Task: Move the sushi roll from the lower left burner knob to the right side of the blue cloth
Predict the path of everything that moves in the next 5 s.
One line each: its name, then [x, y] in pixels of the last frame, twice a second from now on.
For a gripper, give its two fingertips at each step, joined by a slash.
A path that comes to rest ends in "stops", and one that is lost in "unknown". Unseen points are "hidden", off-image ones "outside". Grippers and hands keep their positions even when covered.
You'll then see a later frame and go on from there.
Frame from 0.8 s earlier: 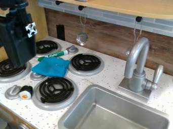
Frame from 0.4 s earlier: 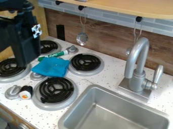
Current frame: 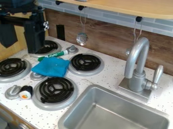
sushi roll: [26, 92] [26, 92] [26, 92] [26, 92] [26, 92] [25, 92] [25, 92] hidden hidden [20, 60] [40, 60]
black robot gripper: [32, 53]/[6, 47] [31, 63]/[9, 55] [30, 74]/[11, 63] [27, 83]/[11, 71] [22, 88]/[8, 82] [24, 93]/[11, 88] [25, 98]/[14, 94] [24, 94]/[14, 90] [22, 82]/[12, 79] [23, 71]/[12, 69] [43, 67]/[33, 66]

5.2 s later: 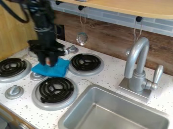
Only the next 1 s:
sushi roll: [49, 60] [71, 70] [75, 77]
black robot gripper: [52, 67]/[43, 65] [74, 78]/[65, 76] [77, 84]/[69, 82]

